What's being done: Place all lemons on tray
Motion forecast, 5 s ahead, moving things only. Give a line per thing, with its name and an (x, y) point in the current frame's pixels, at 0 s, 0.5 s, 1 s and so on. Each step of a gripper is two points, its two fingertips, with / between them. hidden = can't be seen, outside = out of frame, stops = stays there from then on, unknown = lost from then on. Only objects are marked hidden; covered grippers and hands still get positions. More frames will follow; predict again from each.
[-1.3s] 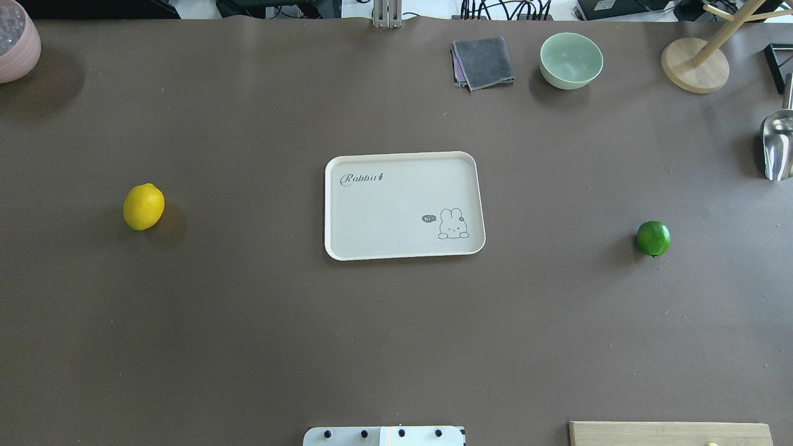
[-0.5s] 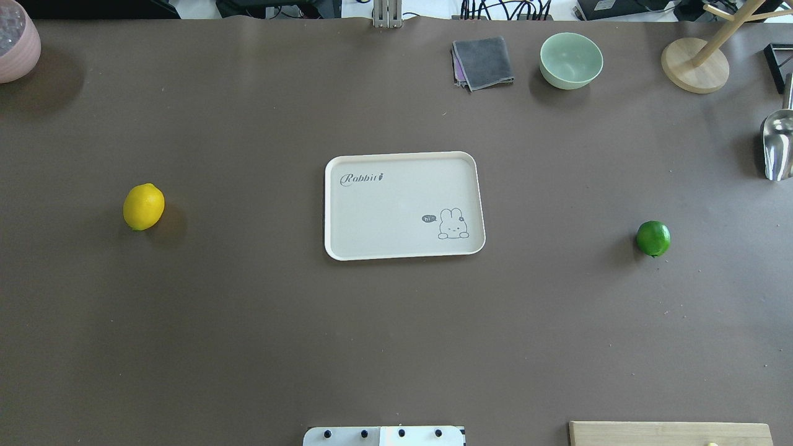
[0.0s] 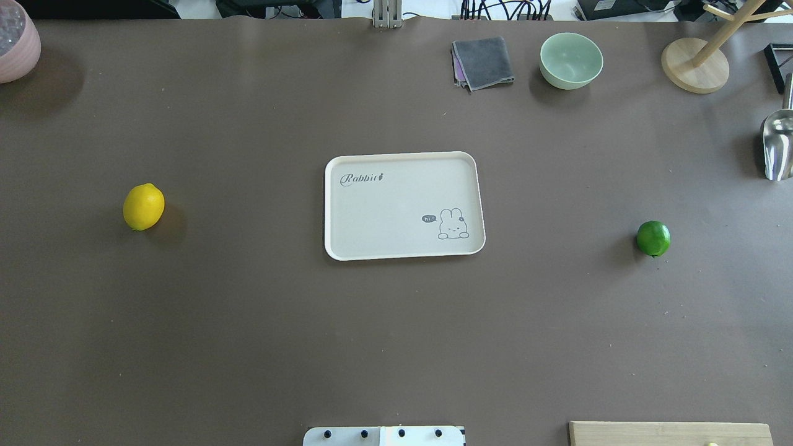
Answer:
yellow lemon: (144, 207) (144, 207) (144, 207) (144, 207) (145, 206) (146, 206) (149, 206) (168, 197) (229, 192) (291, 197) (318, 203)
robot's left gripper: outside outside/(9, 148) (51, 174)/(99, 183) (82, 191)/(128, 200) (100, 203)/(144, 213) (117, 211)/(155, 222) (132, 209)/(167, 220) (151, 198)/(180, 207) (212, 193)/(242, 198) (293, 200)/(325, 204) (324, 205)/(356, 209)
robot's right gripper: outside outside (792, 171)/outside (780, 182)/outside (771, 189)/outside (764, 193)/outside (749, 198)/outside (704, 206)/(749, 202) (677, 226)/(721, 222) (659, 248)/(703, 243) (639, 257)/(682, 252)

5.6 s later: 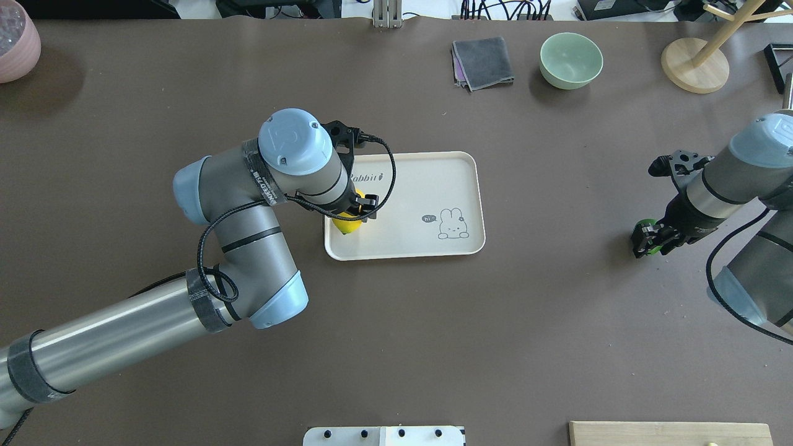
yellow lemon: (349, 211) (356, 209) (382, 215) (391, 217) (387, 216) stops
green lime: (649, 237) (632, 218) (534, 206) (485, 202) (471, 205) (457, 207) stops
robot's left gripper: (333, 213)/(364, 218) (329, 199)/(374, 205) (260, 166)/(305, 174) (205, 142)/(249, 155) (203, 143)/(246, 155) (190, 141)/(234, 152) (95, 121)/(142, 136) outside/(12, 157) outside outside outside
robot's right gripper: (637, 257)/(660, 254) (609, 229)/(631, 226) (522, 213)/(545, 212) (445, 227)/(469, 226) (438, 223)/(466, 222) (490, 179)/(536, 180) (643, 143)/(691, 136) outside outside outside outside

